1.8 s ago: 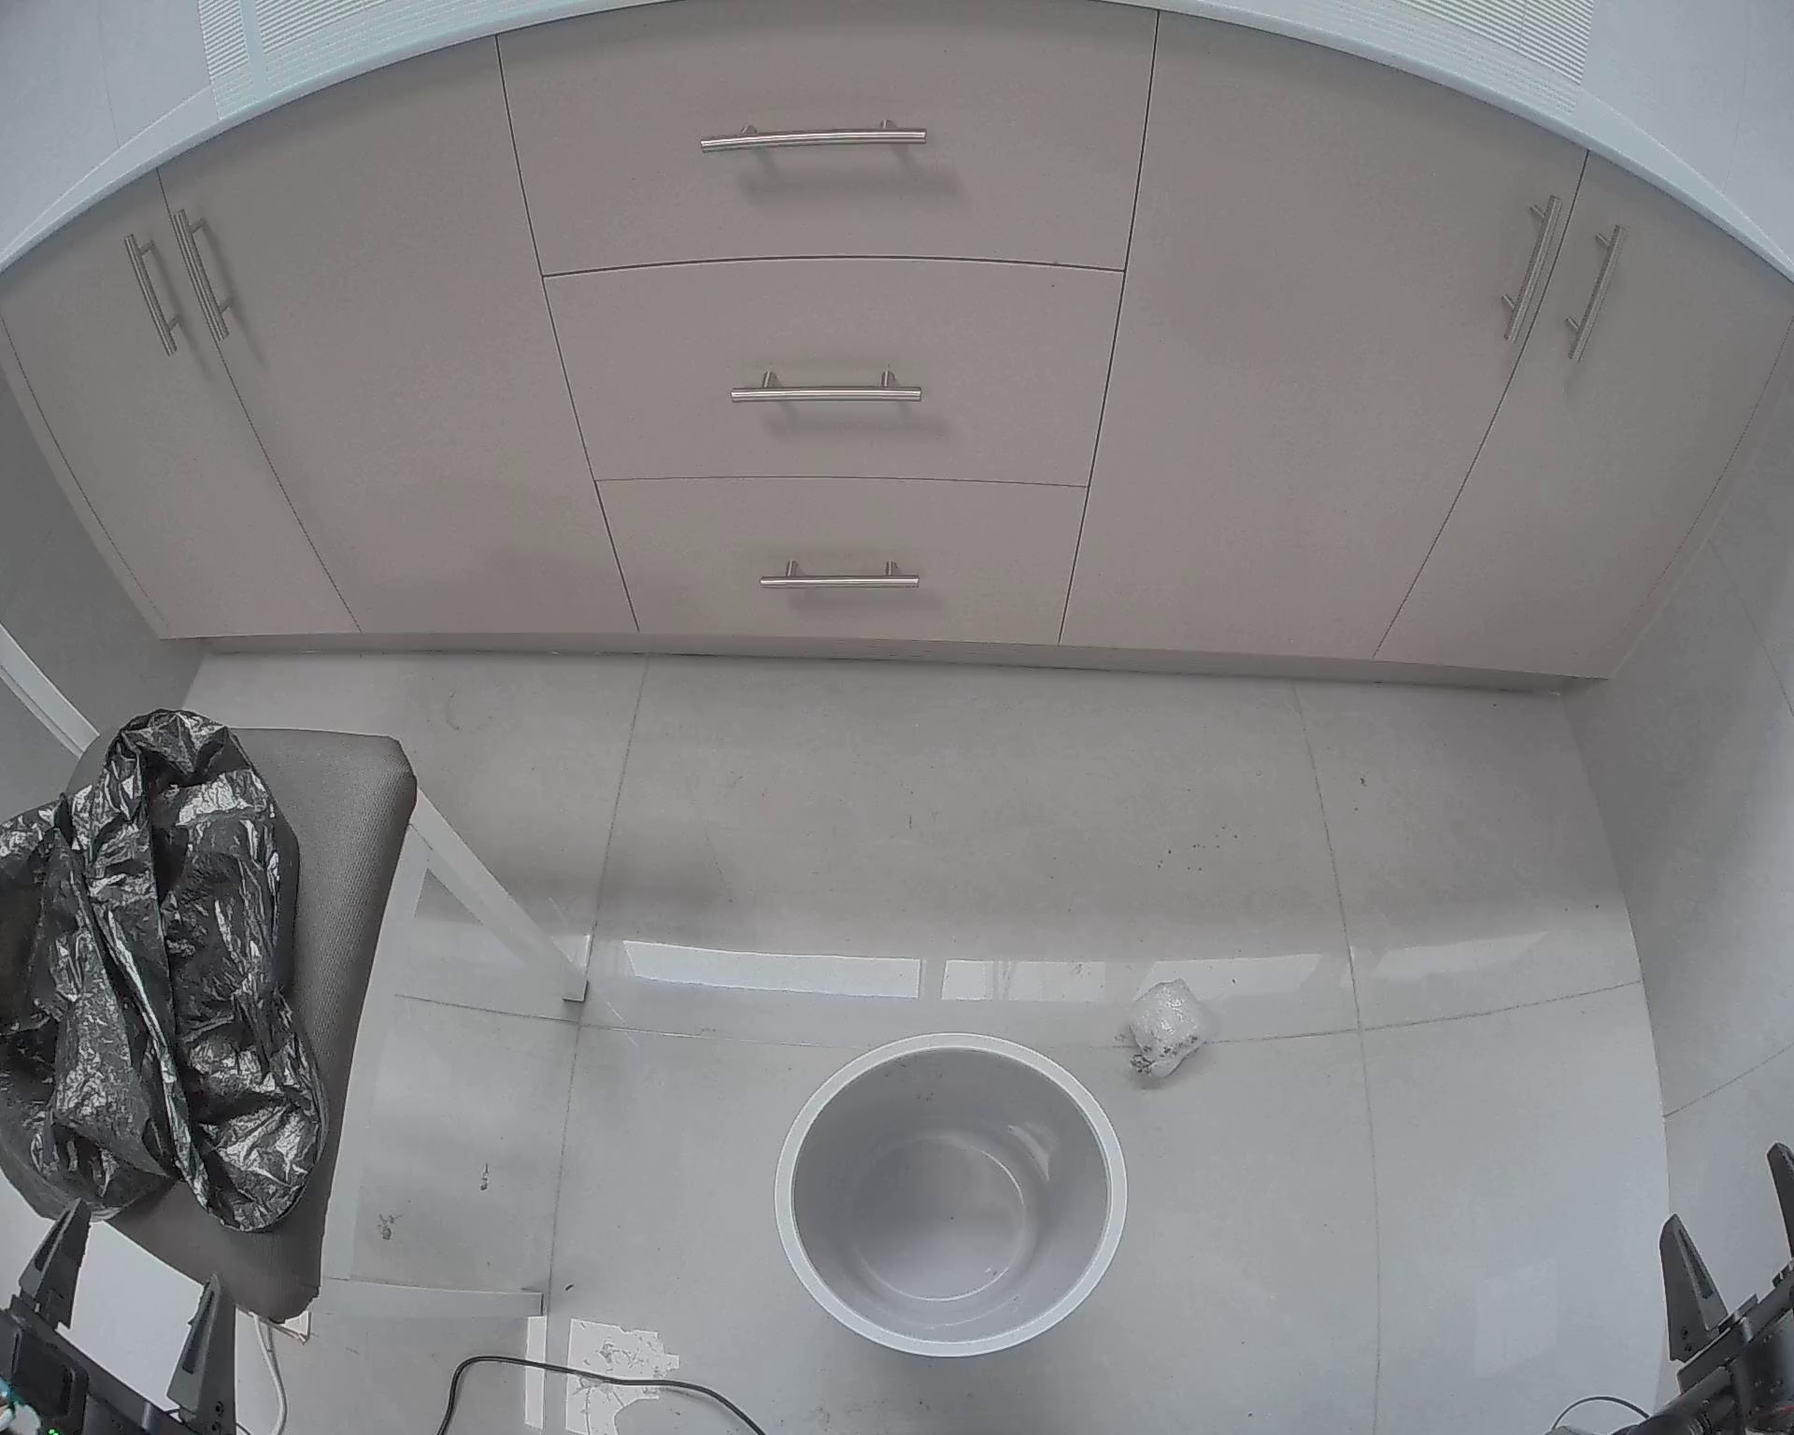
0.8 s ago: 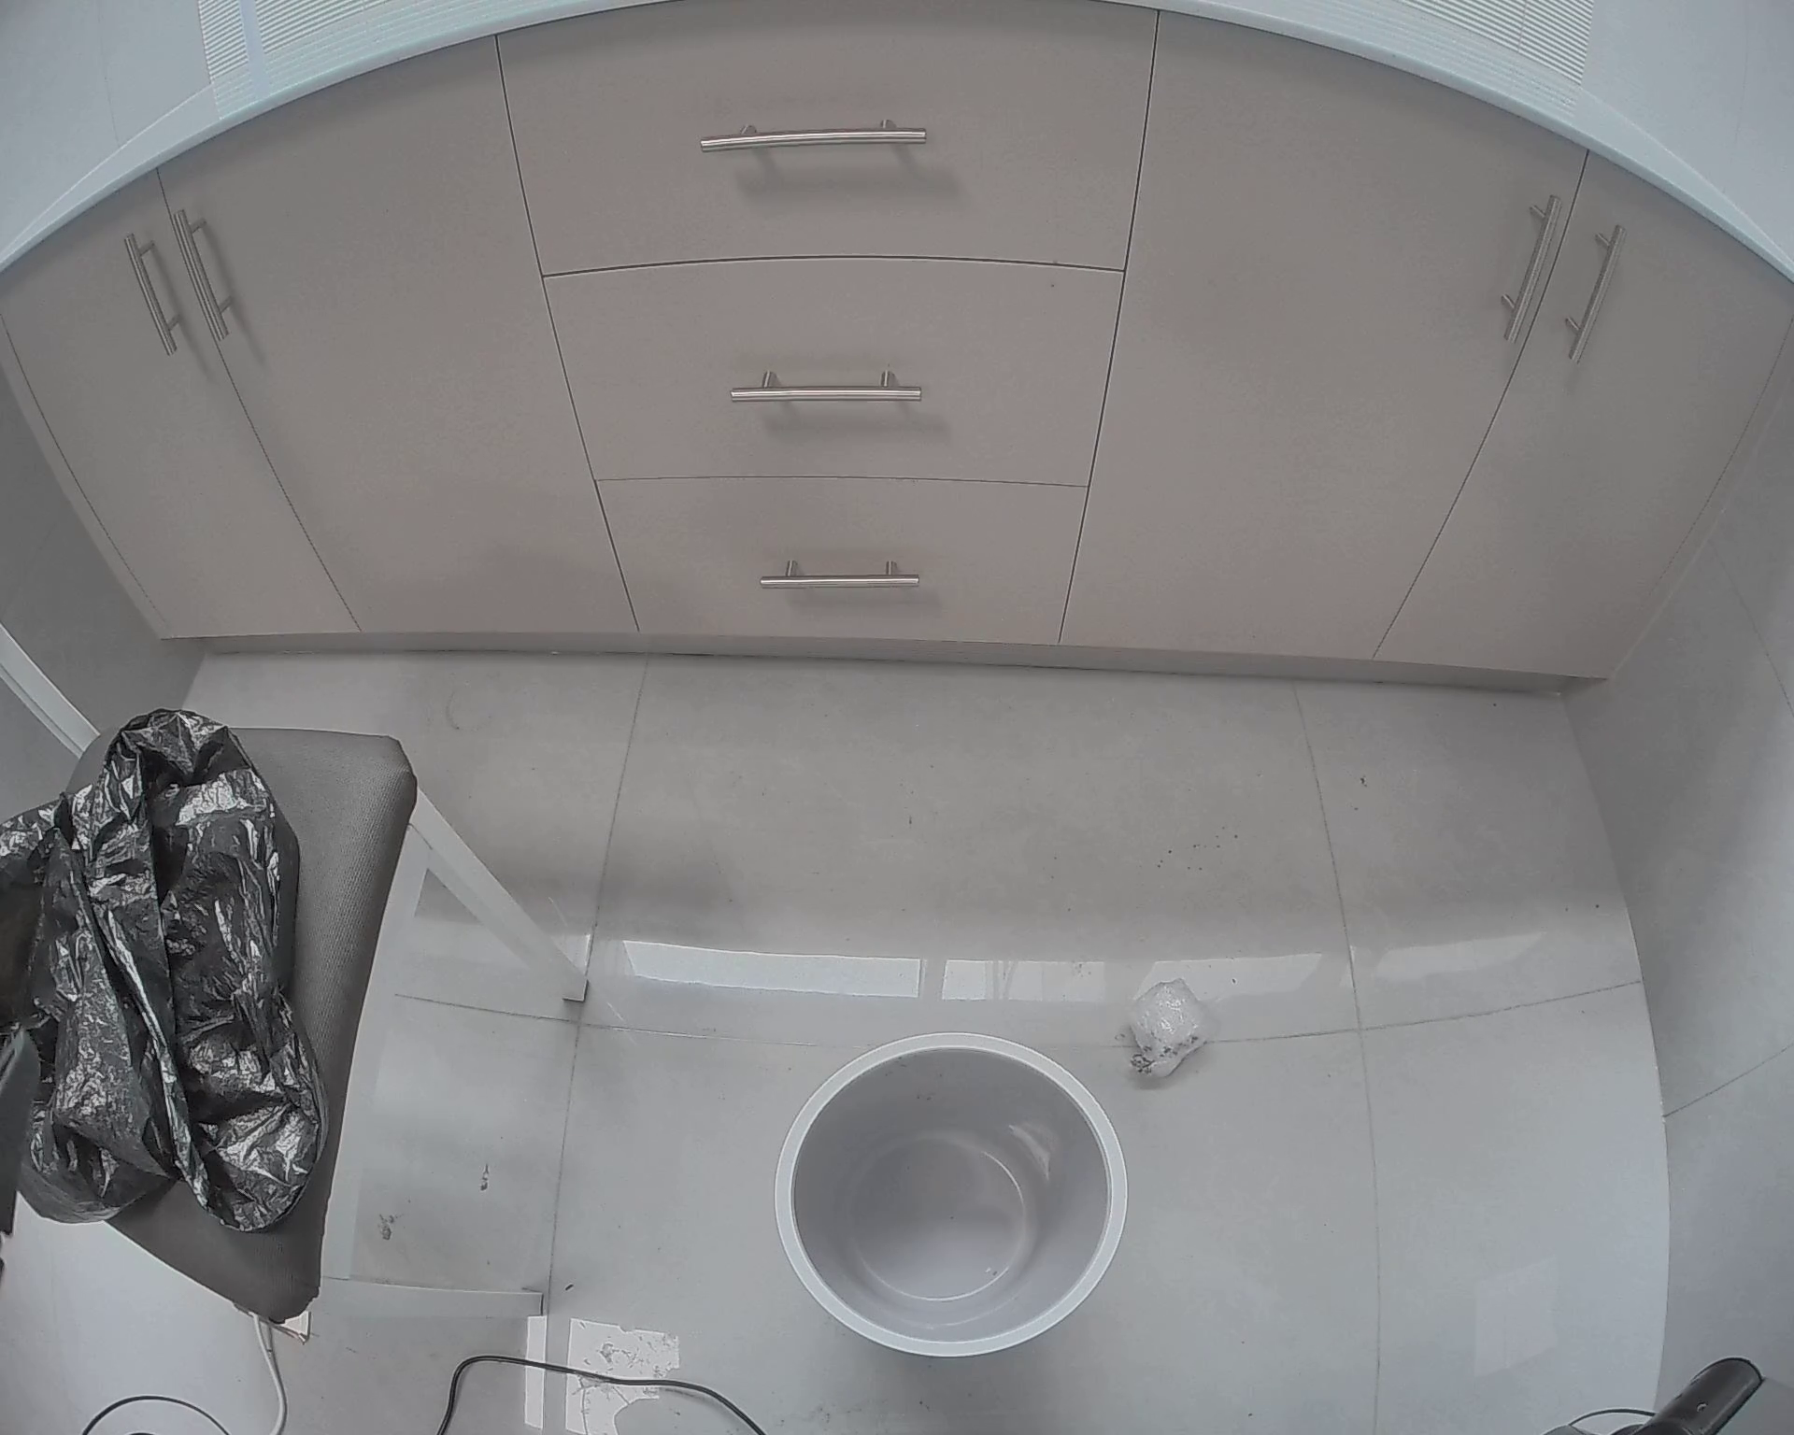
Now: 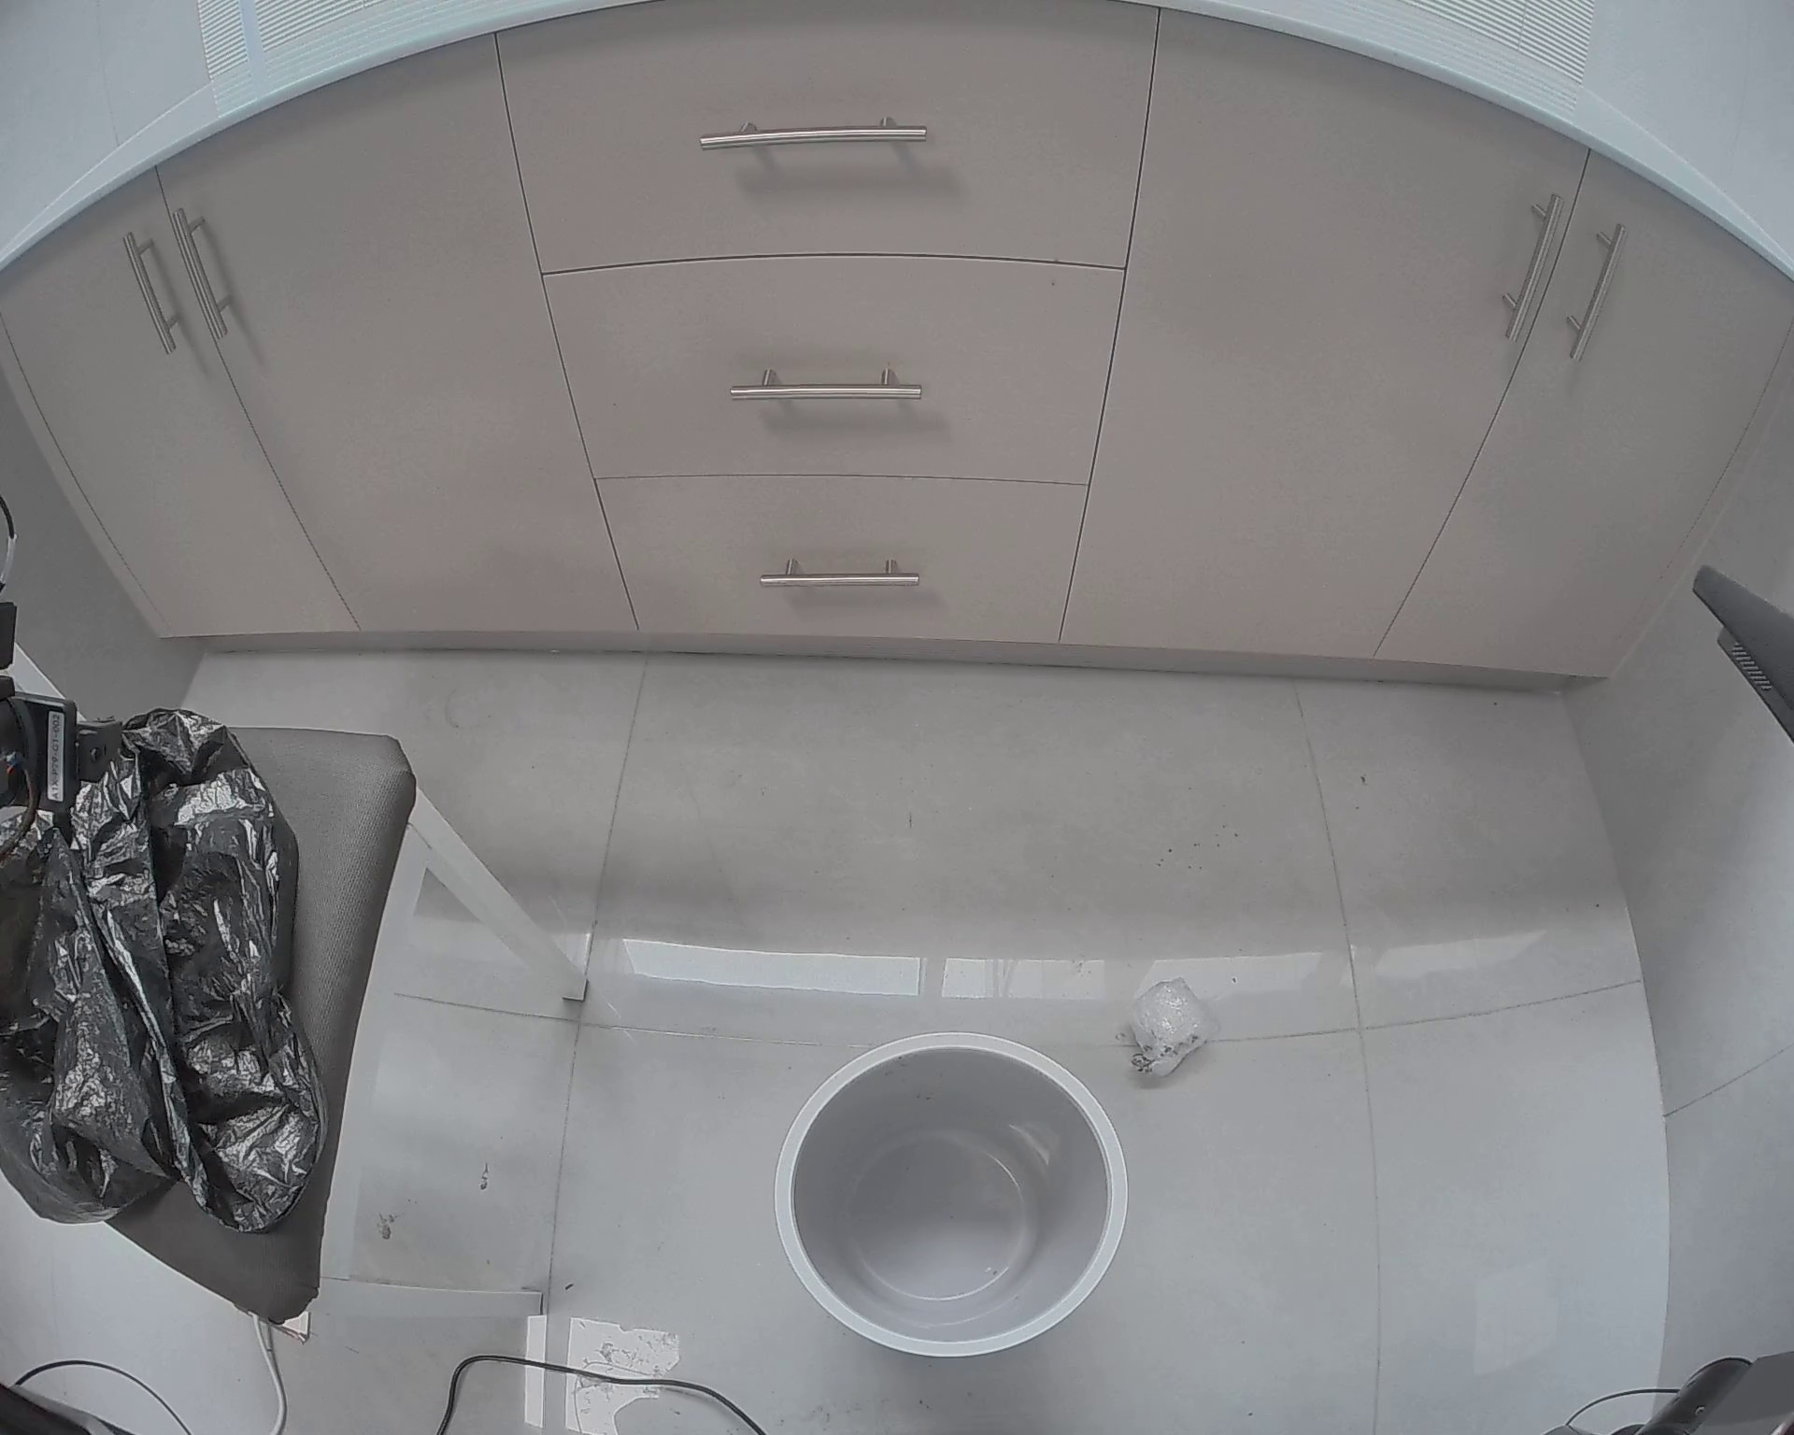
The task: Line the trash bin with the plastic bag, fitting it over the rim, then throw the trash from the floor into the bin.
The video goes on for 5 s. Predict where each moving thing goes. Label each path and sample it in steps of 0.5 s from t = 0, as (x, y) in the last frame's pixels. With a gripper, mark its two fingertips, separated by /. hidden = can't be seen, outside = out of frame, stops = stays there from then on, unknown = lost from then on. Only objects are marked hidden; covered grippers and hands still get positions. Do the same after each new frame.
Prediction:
black plastic bag: (157, 987) (157, 987) (157, 987) (157, 987) (157, 987) (201, 962) (246, 938) (370, 896) (548, 843) (686, 832) (788, 864)
robot's left gripper: outside/(109, 730) (59, 694)/(153, 707) (95, 710)/(179, 721) (122, 736)/(202, 745) (114, 755)/(193, 759) (157, 752)/(160, 752) (222, 660)/(225, 657) (321, 583)/(326, 578) (632, 545)/(639, 539) (753, 553)/(761, 545) (820, 546)/(829, 537)
robot's right gripper: (1704, 578)/(1728, 634) (1652, 603)/(1688, 657) (1595, 646)/(1644, 695) (1565, 669)/(1622, 716) (1559, 674)/(1618, 719) (1563, 664)/(1621, 710) (1557, 674)/(1616, 719) (1456, 728)/(1526, 756) (1152, 967)/(1271, 927) (1020, 1109)/(1147, 1043) (979, 1168)/(1109, 1102)

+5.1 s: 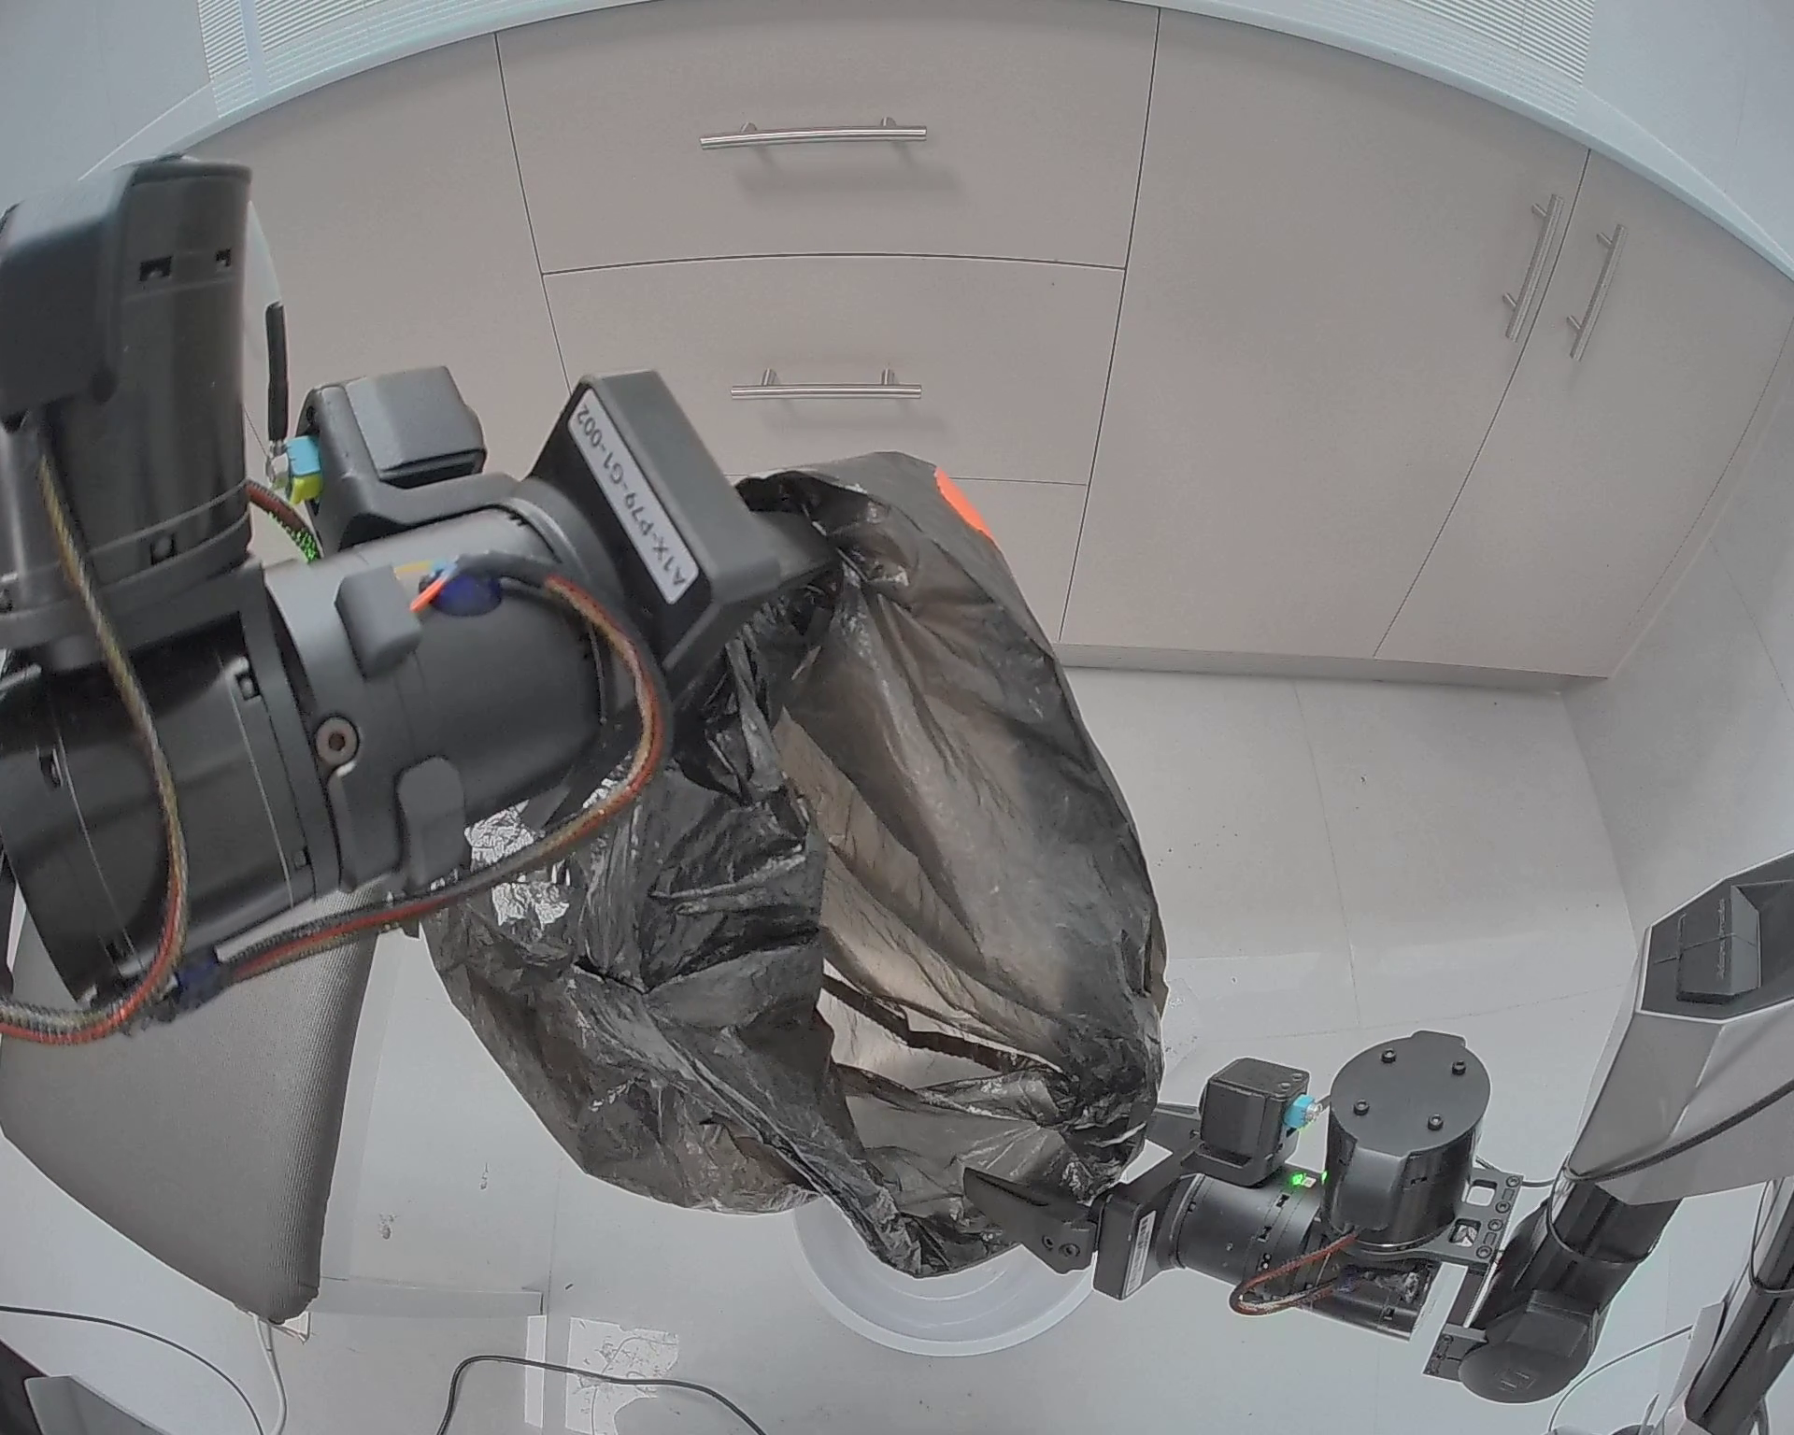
black plastic bag: (807, 872) (799, 858) (825, 858) (827, 859) (833, 881) (860, 909) (880, 922) (970, 925) (990, 1029) (1016, 1103) (1045, 1158)
robot's left gripper: (820, 547)/(829, 537) (855, 569)/(864, 560) (868, 582)/(877, 572) (865, 579)/(875, 569) (882, 609)/(891, 600) (923, 665)/(933, 657) (957, 692)/(968, 683) (1023, 813)/(1034, 807) (1089, 934)/(1099, 930) (1113, 1022)/(1122, 1019) (1167, 1122)/(1175, 1121)
robot's right gripper: (978, 1173)/(1108, 1106) (966, 1192)/(1102, 1126) (1036, 1150)/(1042, 1148) (1017, 1148)/(1077, 1120) (970, 1176)/(1111, 1108) (963, 1175)/(1105, 1109) (1036, 1130)/(1044, 1127) (1085, 1099)/(1091, 1096) (1103, 1233)/(1109, 1229) (1133, 1302)/(1139, 1298) (1147, 1322)/(1153, 1317)

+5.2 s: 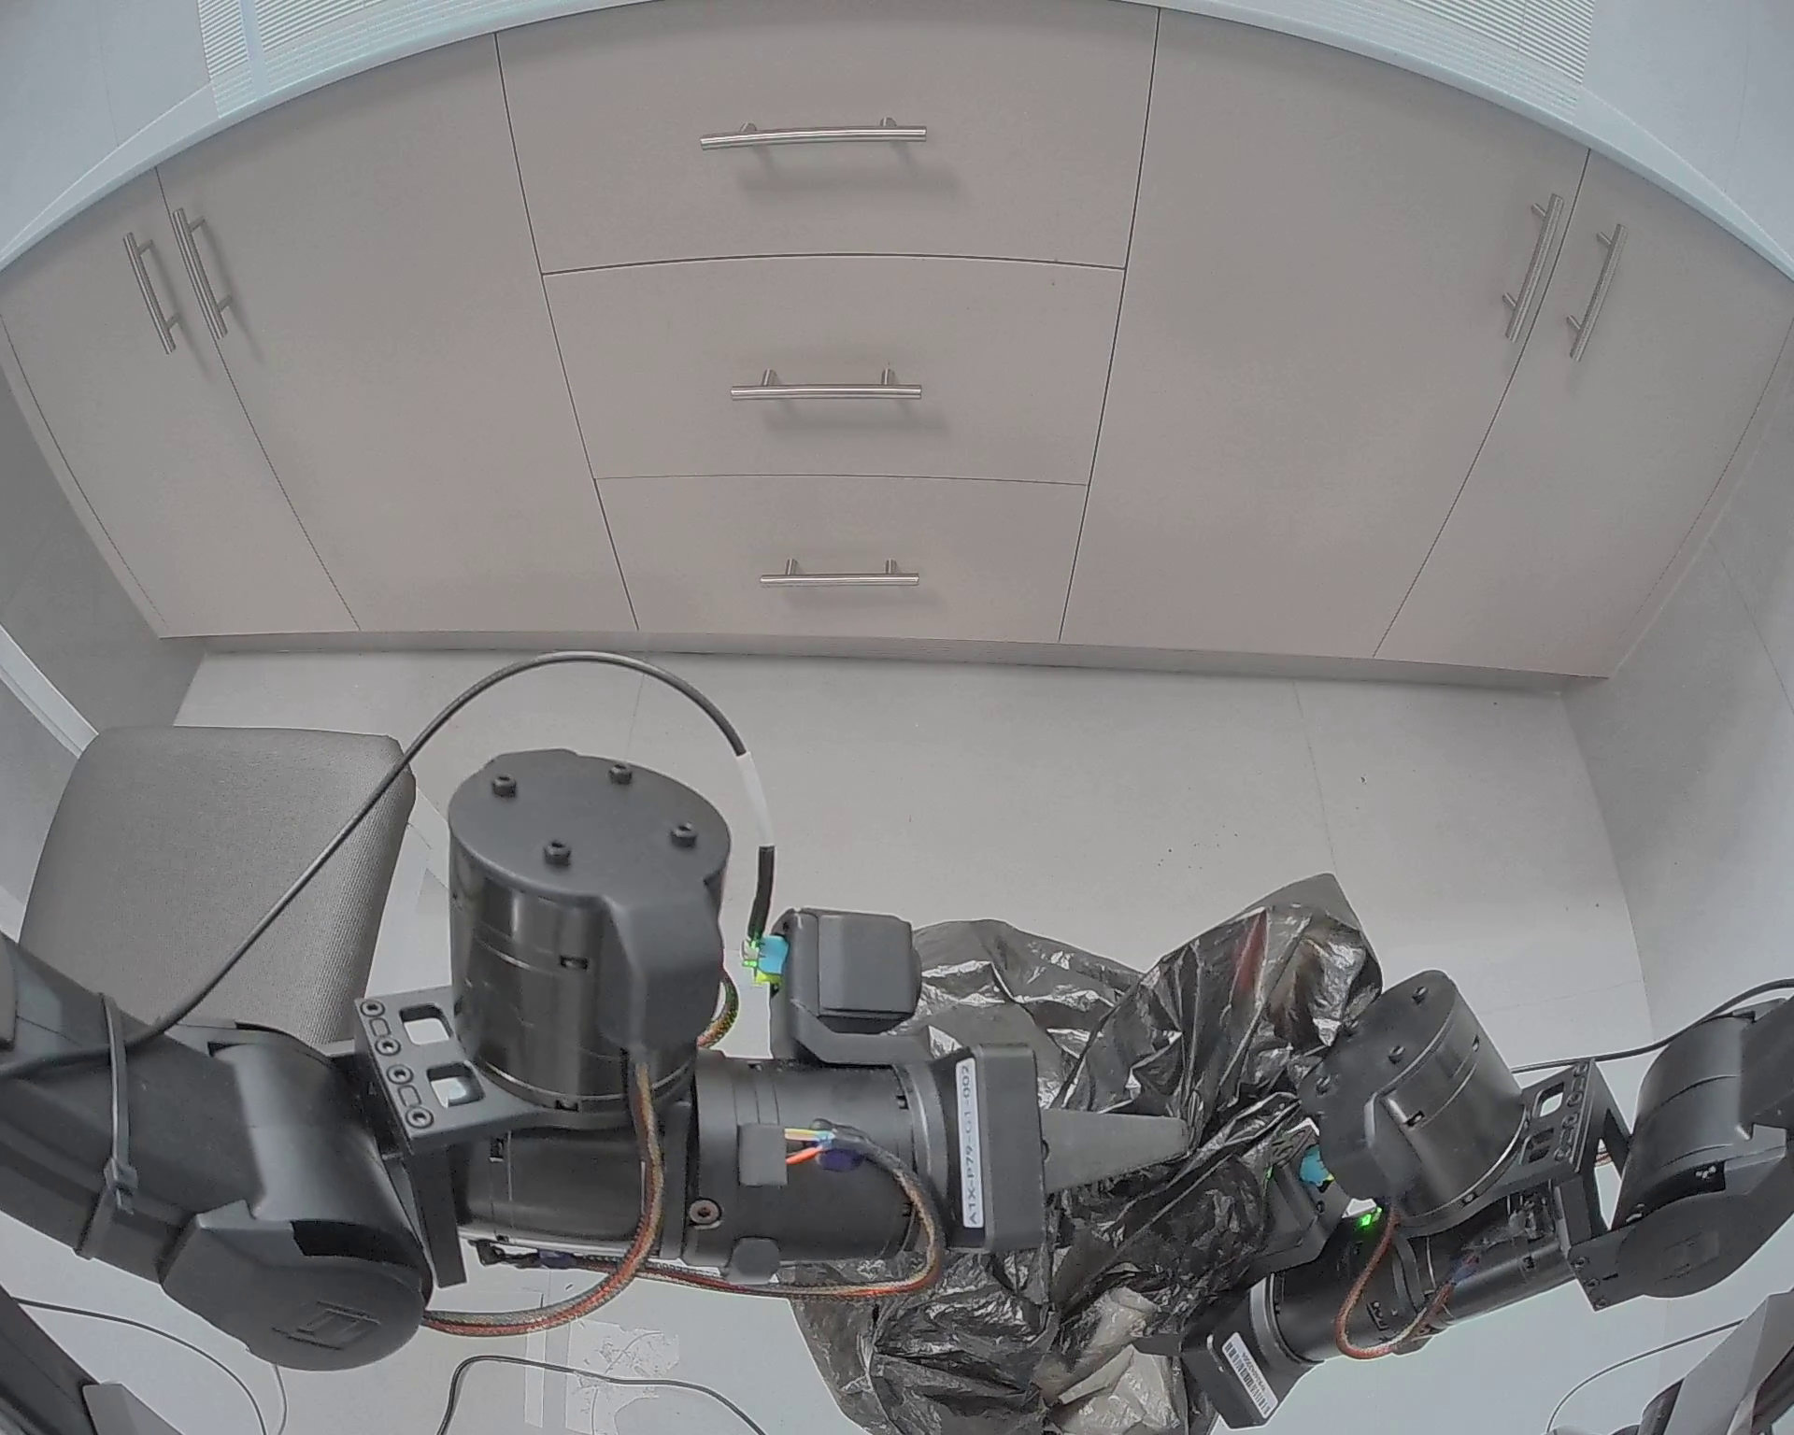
black plastic bag: (1057, 1180) (1026, 1200) (1004, 1177) (990, 1180) (990, 1183) (979, 1179) (961, 1186) (961, 1177) (961, 1191) (957, 1212) (950, 1221)
robot's left gripper: (1173, 1138)/(1181, 1137) (1148, 1153)/(1156, 1151) (1104, 1117)/(1111, 1115) (1058, 1109)/(1065, 1106) (1011, 1102)/(1017, 1099) (934, 1051)/(939, 1048) (881, 1085)/(887, 1083) (837, 1062)/(843, 1061) (837, 1082)/(843, 1081) (850, 1140)/(856, 1139) (837, 1162)/(843, 1161)
robot's right gripper: (1140, 1333)/(1146, 1327) (1096, 1368)/(1101, 1363) (1084, 1330)/(1089, 1326) (1081, 1318)/(1085, 1315) (1100, 1288)/(1105, 1286) (1106, 1285)/(1110, 1282) (1107, 1265)/(1112, 1262) (1122, 1241)/(1127, 1239) (1122, 1249)/(1127, 1246) (1125, 1280)/(1130, 1276) (1120, 1281)/(1124, 1278)

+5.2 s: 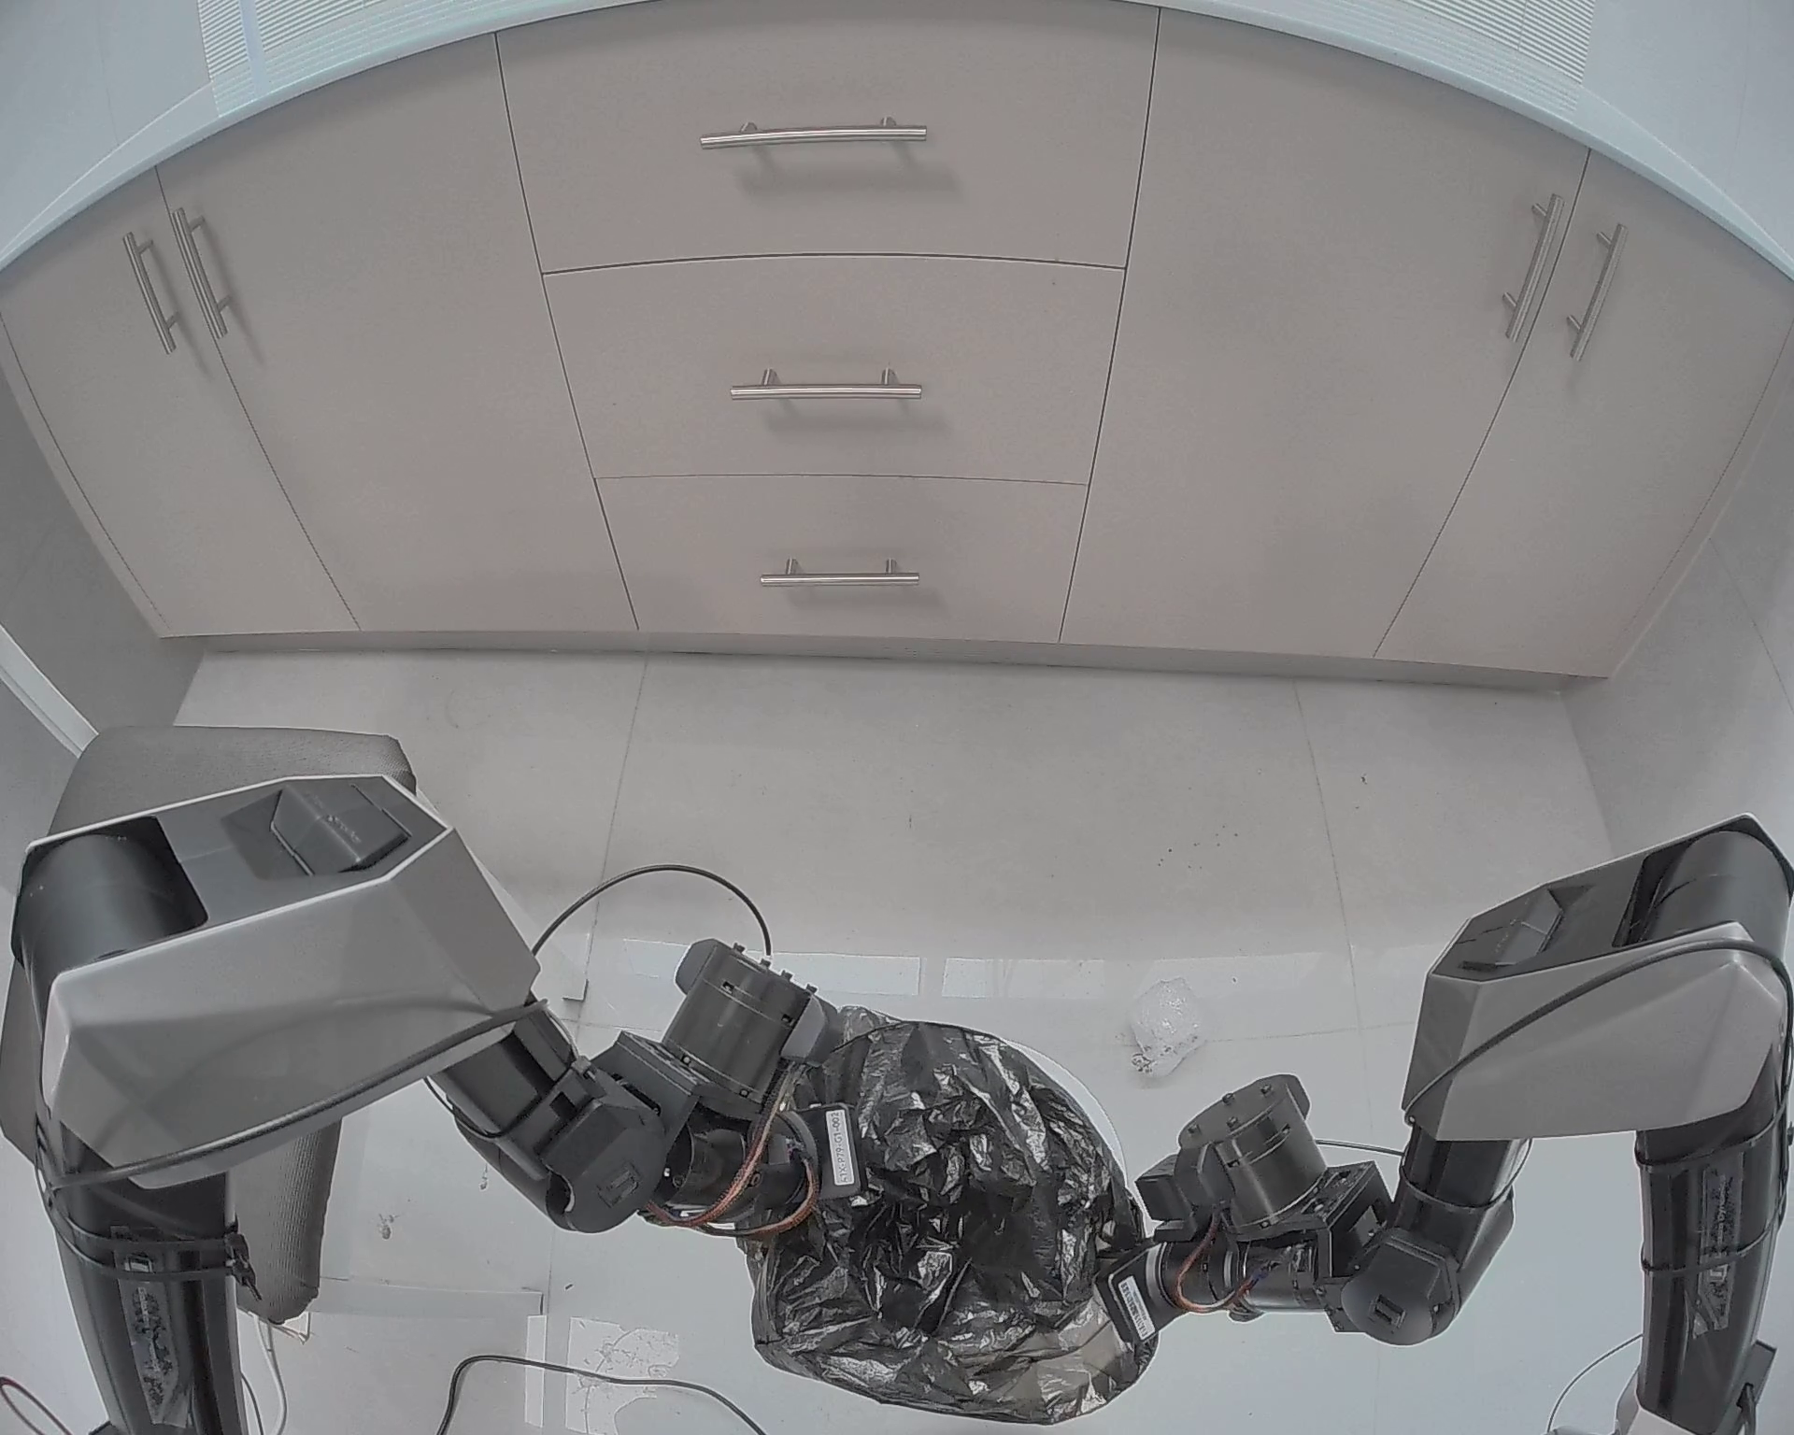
robot's left gripper: (823, 1164)/(830, 1163) (796, 1160)/(802, 1159) (779, 1117)/(785, 1115) (772, 1103)/(778, 1102) (801, 1150)/(807, 1149) (783, 1204)/(789, 1204) (856, 1178)/(862, 1177) (807, 1212)/(812, 1212) (795, 1238)/(801, 1239) (824, 1287)/(830, 1288) (801, 1255)/(806, 1257)
robot's right gripper: (1104, 1261)/(1109, 1258) (1098, 1223)/(1103, 1220) (1120, 1207)/(1125, 1204) (1133, 1184)/(1138, 1181) (1119, 1209)/(1124, 1206) (1100, 1215)/(1105, 1212) (1119, 1210)/(1124, 1207) (1125, 1207)/(1130, 1204) (1113, 1239)/(1118, 1236) (1113, 1258)/(1117, 1254) (1123, 1225)/(1128, 1221)

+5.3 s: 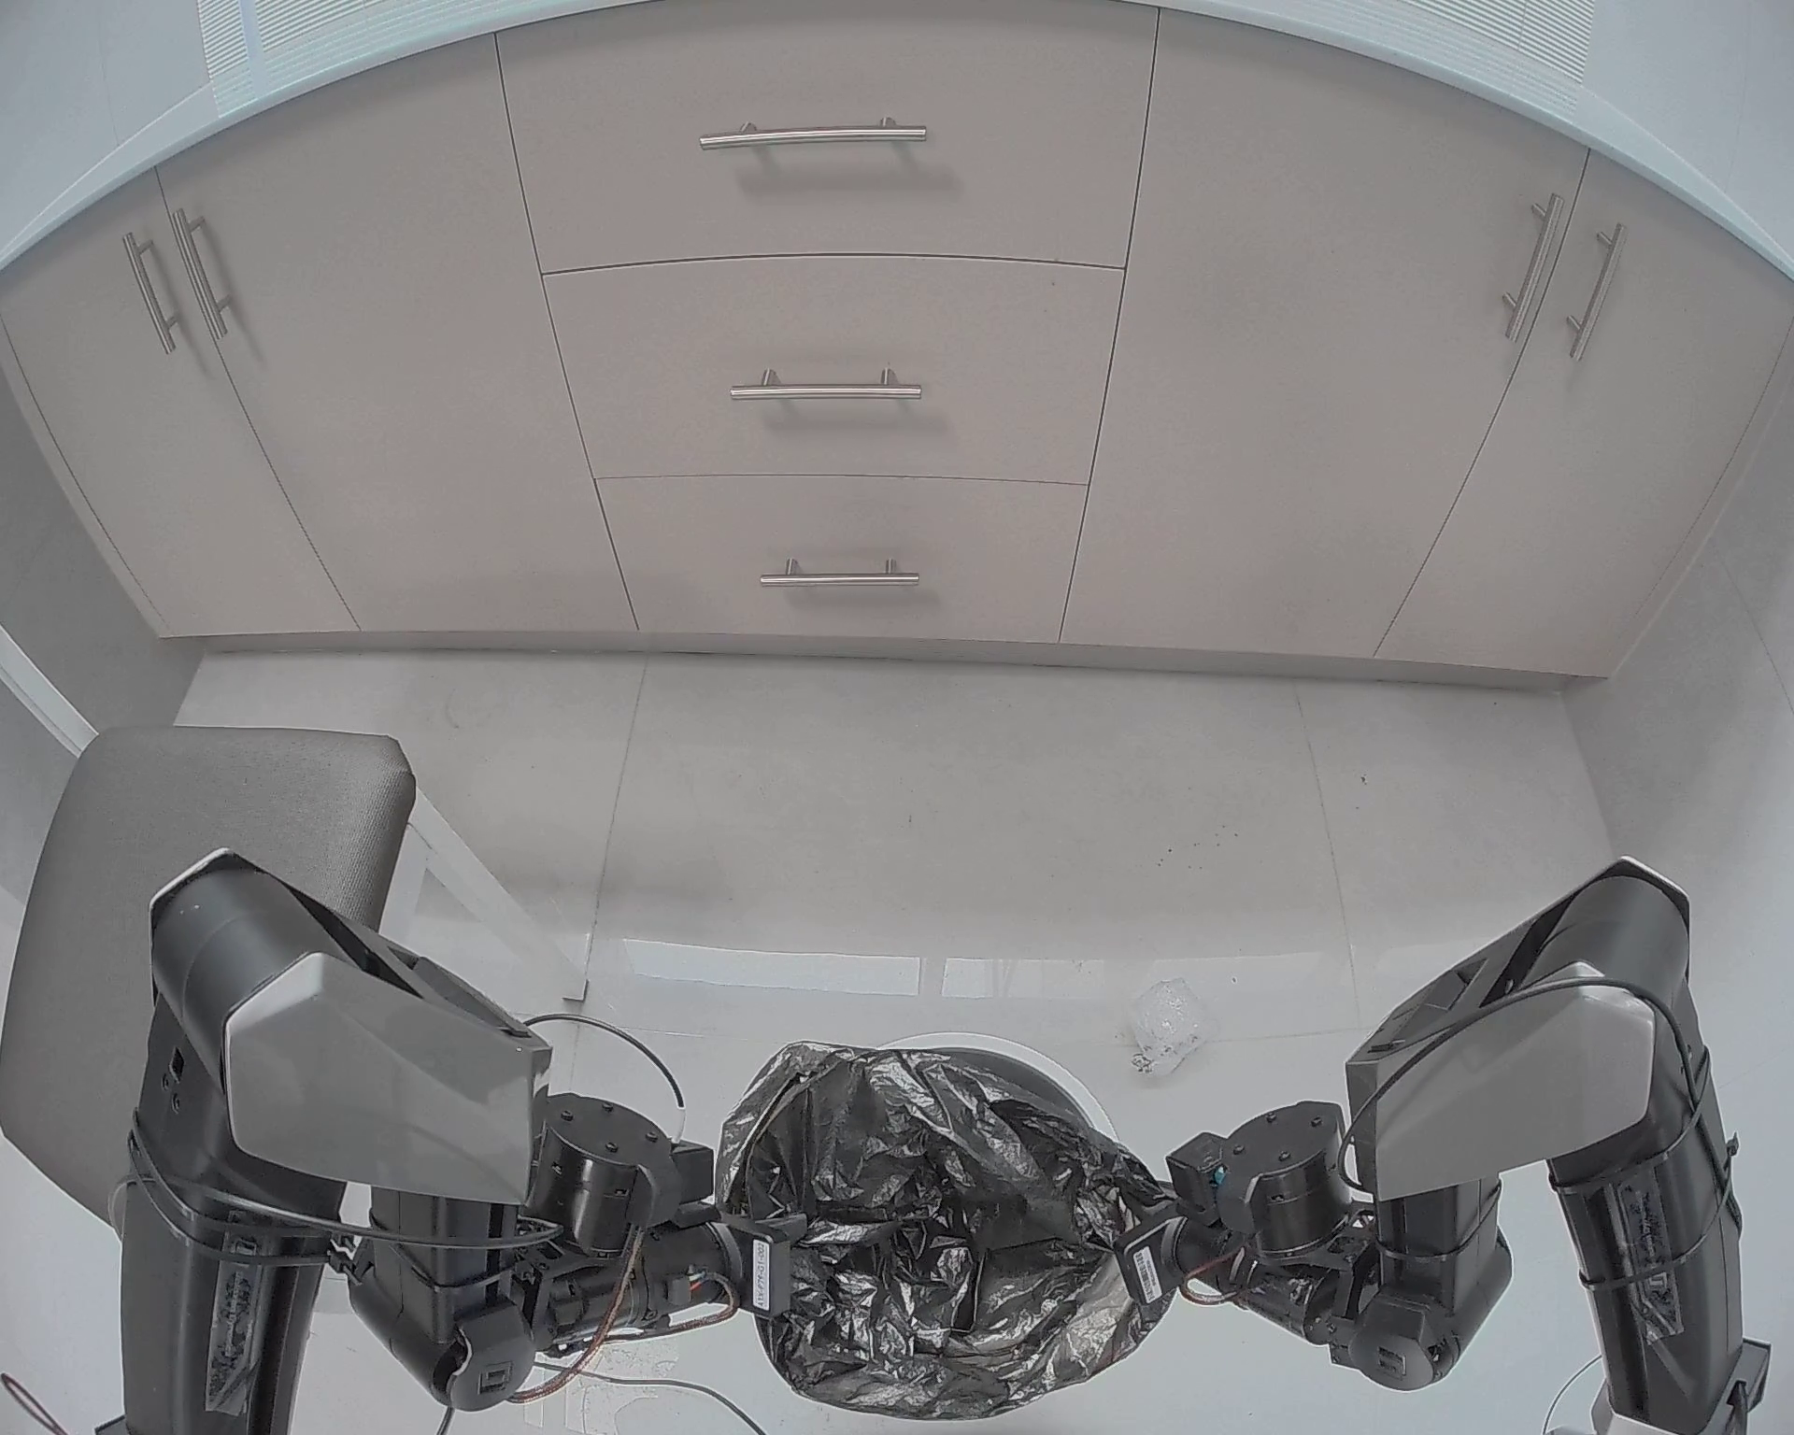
robot's left gripper: (796, 1222)/(801, 1223) (795, 1220)/(801, 1221) (795, 1219)/(801, 1221) (795, 1220)/(801, 1222) (796, 1221)/(801, 1223) (796, 1222)/(801, 1223) (795, 1222)/(800, 1224) (788, 1225)/(794, 1227) (789, 1216)/(794, 1217) (784, 1178)/(790, 1179) (787, 1152)/(792, 1153)
robot's right gripper: (1134, 1191)/(1139, 1187) (1112, 1194)/(1166, 1163) (1076, 1189)/(1199, 1123) (1102, 1118)/(1226, 1066) (1120, 1097)/(1242, 1053) (1122, 1098)/(1244, 1054) (1061, 1119)/(1191, 1046) (1001, 1031)/(1139, 955) (945, 1077)/(1076, 995) (954, 1099)/(1080, 1018) (992, 1050)/(1115, 982)

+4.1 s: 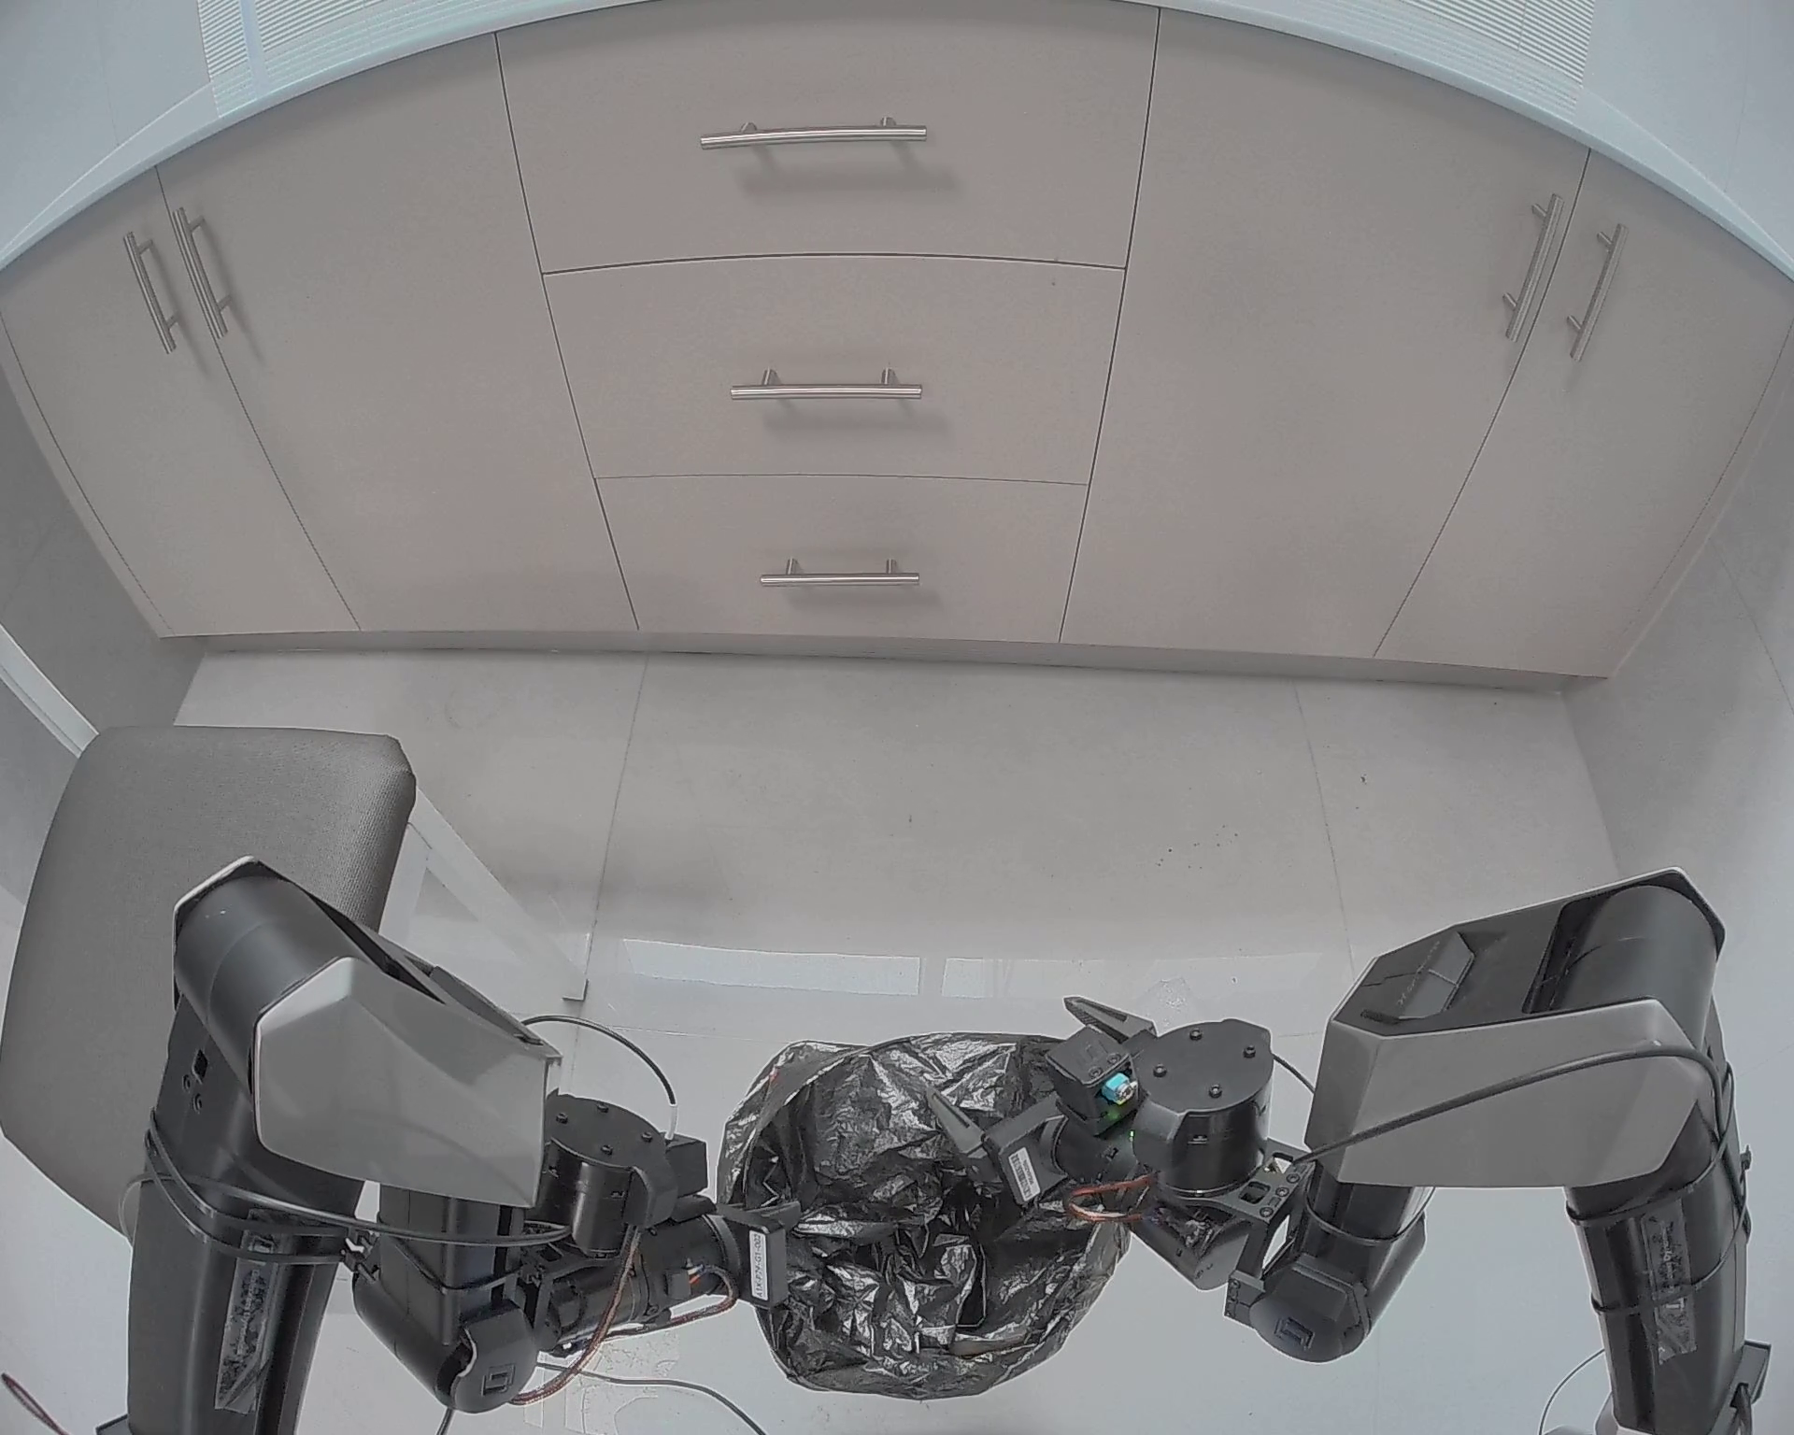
robot's left gripper: (790, 1209)/(795, 1210) (781, 1169)/(787, 1171) (786, 1148)/(792, 1149) (784, 1145)/(790, 1145) (740, 1130)/(816, 1141) (682, 1103)/(800, 1101) (660, 1071)/(773, 1050) (644, 1092)/(761, 1073) (660, 1080)/(780, 1067) (672, 1088)/(792, 1077) (671, 1091)/(791, 1081)
robot's right gripper: (944, 1088)/(1073, 1006) (958, 1095)/(1084, 1016) (992, 1045)/(1116, 978) (995, 1047)/(1117, 983) (995, 1053)/(1116, 989) (996, 1045)/(1118, 983) (996, 1046)/(1118, 983) (996, 1050)/(1118, 987) (995, 1051)/(1117, 988) (1020, 1015)/(1141, 962) (1034, 1012)/(1152, 963)

